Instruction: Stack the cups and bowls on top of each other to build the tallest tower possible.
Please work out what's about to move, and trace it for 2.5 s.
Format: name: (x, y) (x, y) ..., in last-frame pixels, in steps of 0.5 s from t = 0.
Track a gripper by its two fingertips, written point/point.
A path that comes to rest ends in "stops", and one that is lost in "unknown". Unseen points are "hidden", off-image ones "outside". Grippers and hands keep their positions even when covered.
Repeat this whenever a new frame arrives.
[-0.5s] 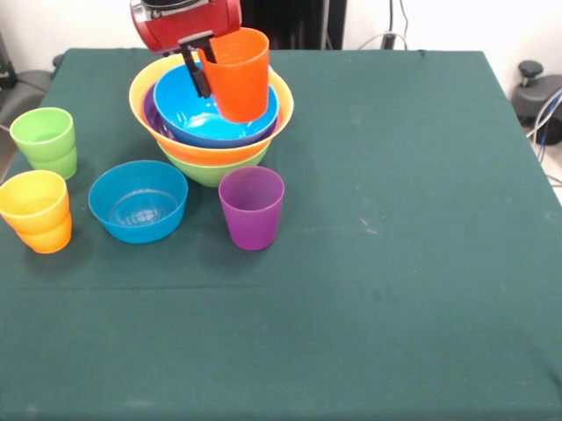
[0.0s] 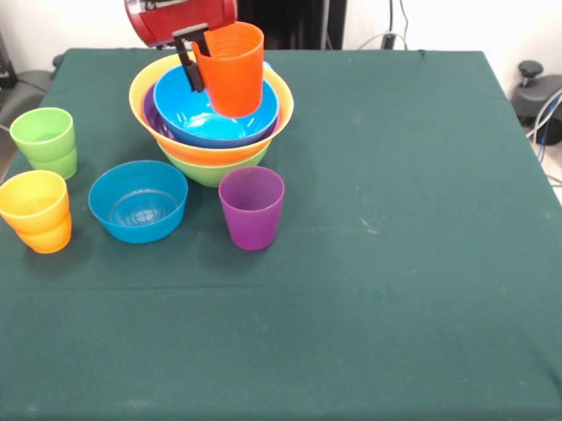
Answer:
orange cup: (230, 69) (220, 60) (205, 64) (187, 63) (183, 59) (190, 58)
robot gripper: (198, 90)/(212, 85) (187, 82)/(201, 77) (173, 86)/(187, 81) (152, 83)/(166, 79) (146, 78)/(161, 74) (154, 77)/(169, 74)

